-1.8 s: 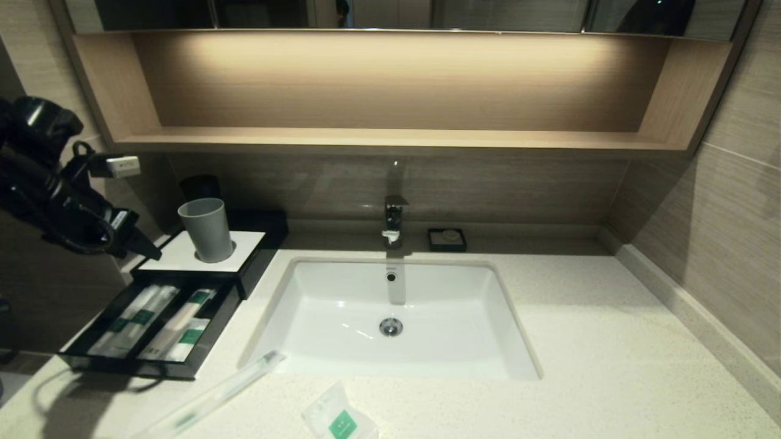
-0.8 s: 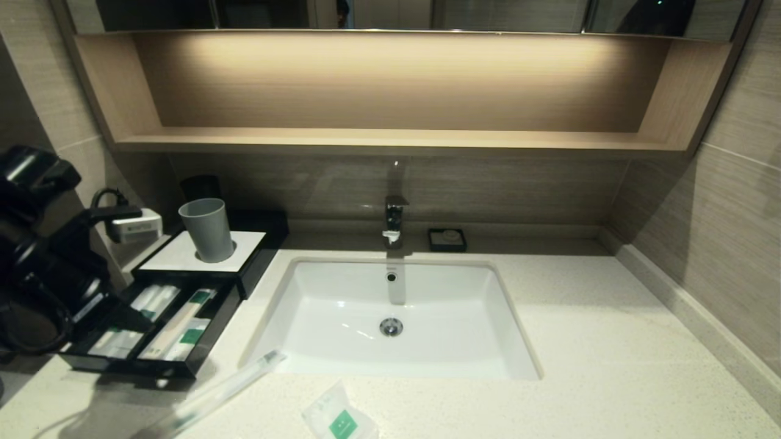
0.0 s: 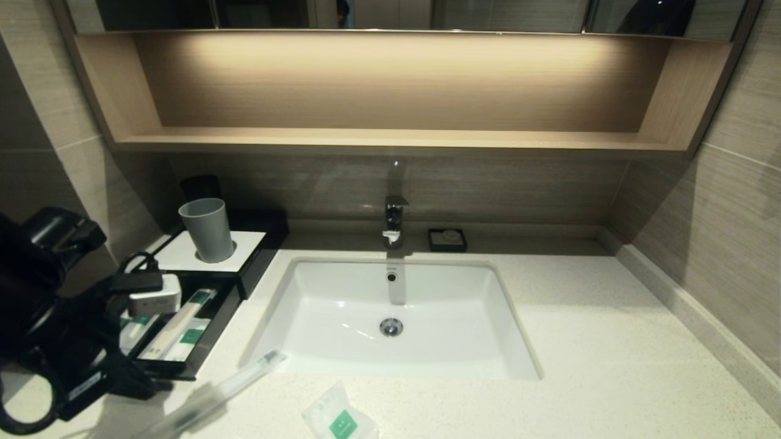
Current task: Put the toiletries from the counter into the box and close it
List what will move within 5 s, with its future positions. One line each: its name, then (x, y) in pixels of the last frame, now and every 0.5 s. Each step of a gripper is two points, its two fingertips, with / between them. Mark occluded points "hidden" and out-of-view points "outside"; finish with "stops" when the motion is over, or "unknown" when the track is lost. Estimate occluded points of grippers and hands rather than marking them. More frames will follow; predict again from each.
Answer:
robot's left gripper: (151, 392)/(151, 394) (159, 400)/(159, 401) (190, 379)/(190, 381) (229, 354)/(230, 355) (243, 345)/(249, 371) (242, 339)/(253, 383) (245, 342)/(257, 392) (245, 345)/(258, 398) (246, 347)/(258, 400) (247, 346)/(260, 398) (245, 350)/(256, 391)

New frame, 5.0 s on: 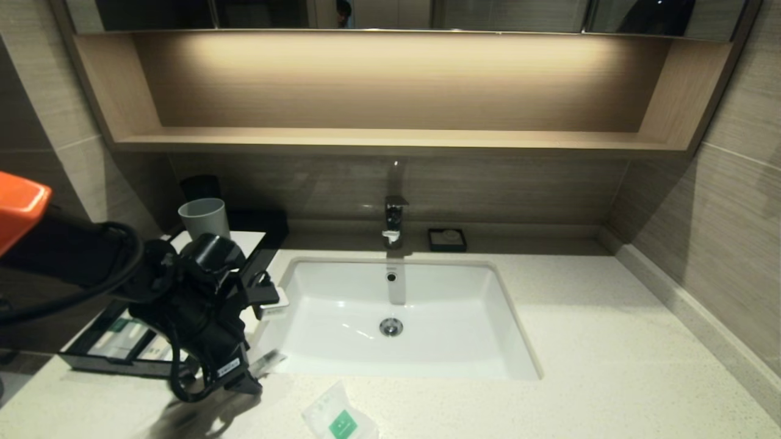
long wrapped toothbrush: (206, 399) (200, 389) (197, 386) (185, 371) (128, 344) (92, 329) (85, 332) (92, 330) (106, 326) (117, 323) (123, 321)
robot's left gripper: (245, 350)/(256, 391) (250, 366)/(250, 368) (248, 358)/(248, 360) (238, 330)/(238, 331) (169, 295)/(171, 295) (121, 282)/(123, 282) (110, 295)/(111, 295) (120, 305)/(121, 305) (131, 295)/(133, 295) (137, 300)/(139, 301) (144, 300)/(145, 301)

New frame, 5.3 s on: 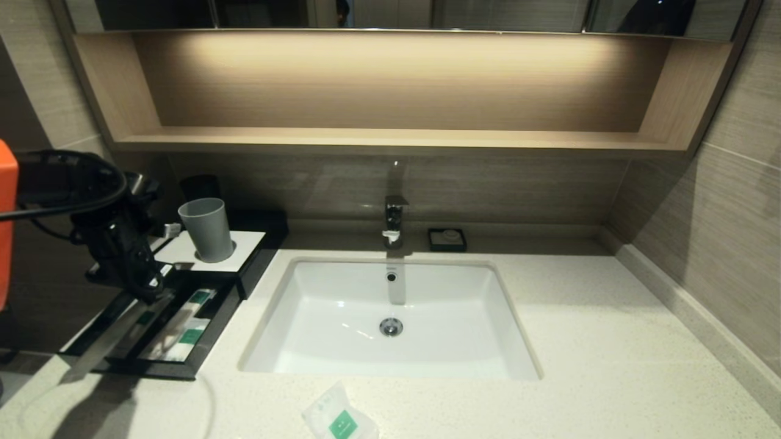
long wrapped toothbrush: (127, 321) (135, 319) (140, 318) (144, 317) (148, 317) (150, 317) (152, 317) (152, 318) (150, 323) (147, 328) (146, 328)
robot's left gripper: (148, 302)/(149, 302) (157, 296)/(158, 297) (160, 295)/(161, 295) (162, 294)/(163, 294) (165, 293)/(167, 294) (169, 293)/(170, 293) (162, 291)/(176, 295) (147, 284)/(186, 294) (131, 279)/(182, 292) (136, 285)/(165, 291) (135, 303)/(136, 304)

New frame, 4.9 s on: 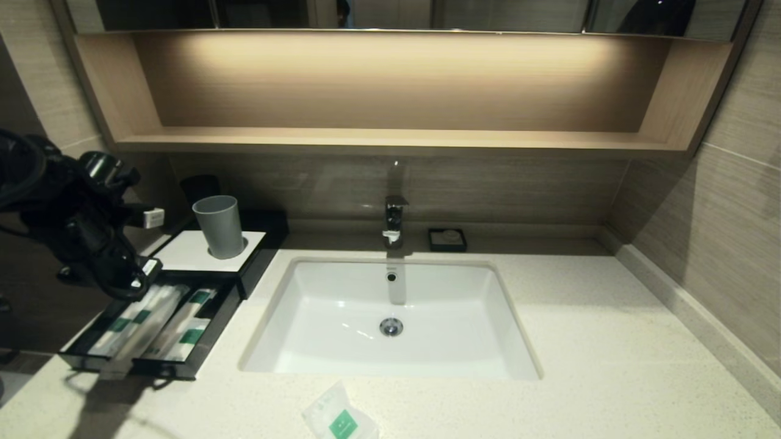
long wrapped toothbrush: (146, 328) (145, 328) (143, 329) (143, 329) (145, 328) (149, 323) (152, 317) (154, 314) (152, 317) stops
robot's left gripper: (136, 299)/(138, 299) (124, 320)/(126, 320) (122, 336)/(124, 336) (125, 347)/(127, 347) (132, 350)/(134, 350) (141, 337)/(143, 337) (150, 328)/(152, 328) (158, 315)/(159, 315) (153, 304)/(154, 305) (140, 304)/(142, 304) (200, 302)/(202, 303)

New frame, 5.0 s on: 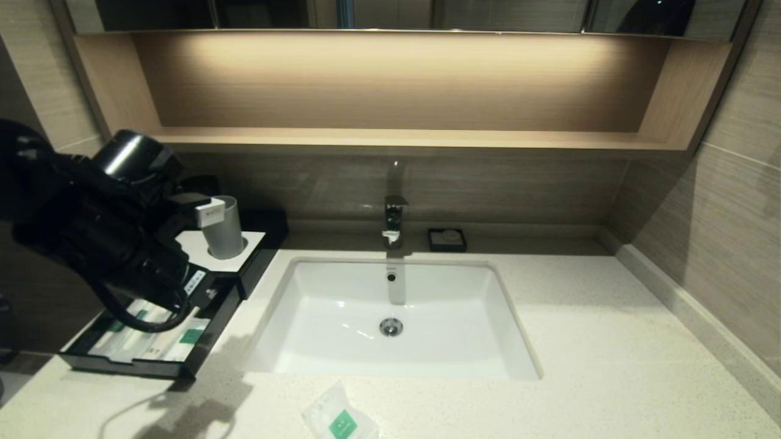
robot's left gripper: (200, 302)/(202, 303) (257, 331)/(259, 332) (284, 379)/(285, 381) (313, 394)/(314, 396) (333, 405)/(334, 407) (336, 409)/(337, 411) (326, 405)/(346, 424) (313, 398)/(356, 434) (308, 395)/(360, 436) stops

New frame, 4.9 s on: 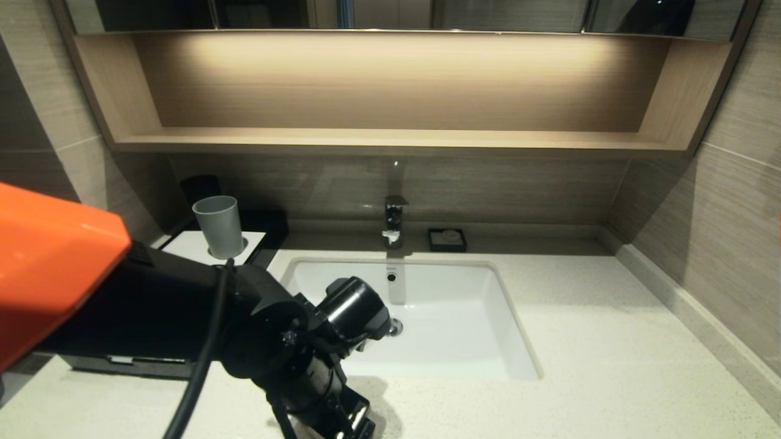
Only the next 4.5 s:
robot's left gripper: (308, 396)/(365, 438) (308, 397)/(366, 438) (308, 397)/(366, 438) (308, 399)/outside (324, 410)/(348, 427) (337, 413)/(340, 414) (336, 390)/(338, 391) (307, 344)/(309, 344) (248, 281)/(250, 281) (208, 261)/(210, 261)

